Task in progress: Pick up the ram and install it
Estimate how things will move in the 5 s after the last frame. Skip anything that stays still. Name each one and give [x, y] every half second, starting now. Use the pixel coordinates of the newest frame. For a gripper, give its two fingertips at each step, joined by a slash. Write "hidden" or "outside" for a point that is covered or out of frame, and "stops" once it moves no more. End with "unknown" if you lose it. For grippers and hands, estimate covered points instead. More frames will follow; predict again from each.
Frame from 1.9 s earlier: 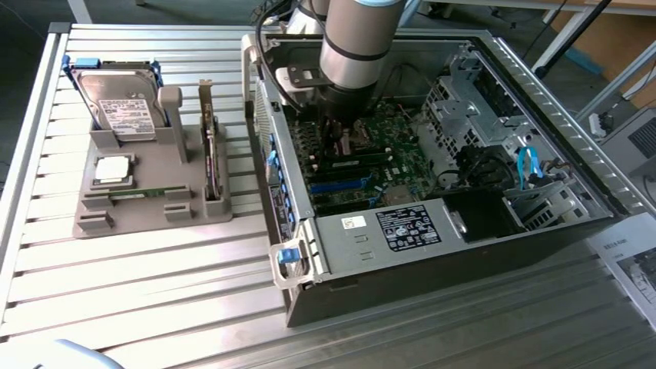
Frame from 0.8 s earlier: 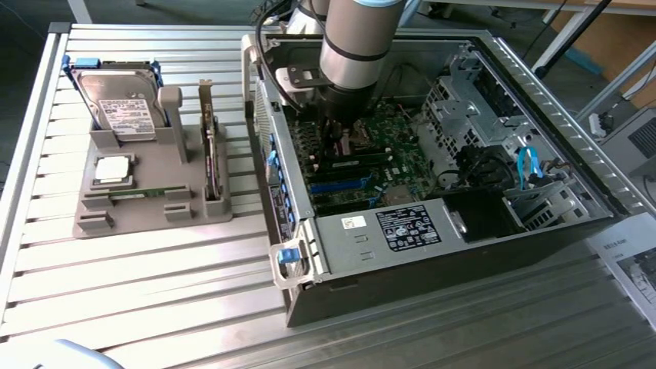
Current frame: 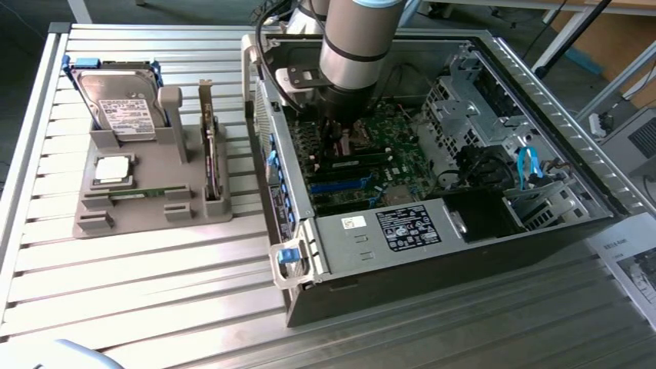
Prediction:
gripper: [325, 161]/[325, 161] [325, 161]/[325, 161] [326, 158]/[326, 158] [326, 155]/[327, 155] [328, 151]/[328, 151] [329, 147]/[329, 148] [330, 144]/[330, 144] [331, 141]/[331, 141] [331, 137]/[331, 138] [332, 135]/[332, 135] [333, 131]/[333, 131]

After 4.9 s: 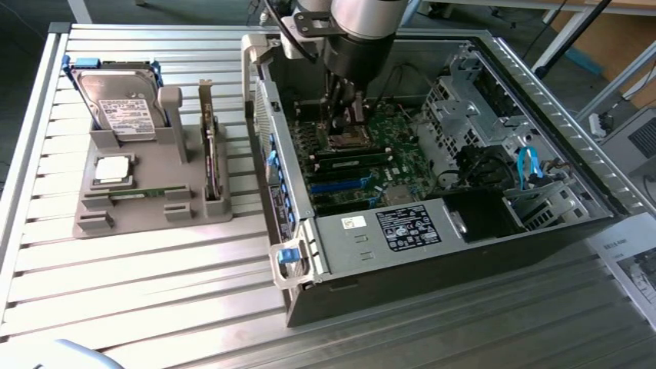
gripper: [333, 132]/[333, 132] [334, 128]/[334, 129] [335, 125]/[335, 126] [335, 125]/[335, 125] [338, 124]/[338, 125] [344, 124]/[344, 124] [350, 124]/[350, 124] [356, 123]/[357, 123] [362, 123]/[362, 123] [366, 122]/[366, 122] [371, 122]/[371, 122]

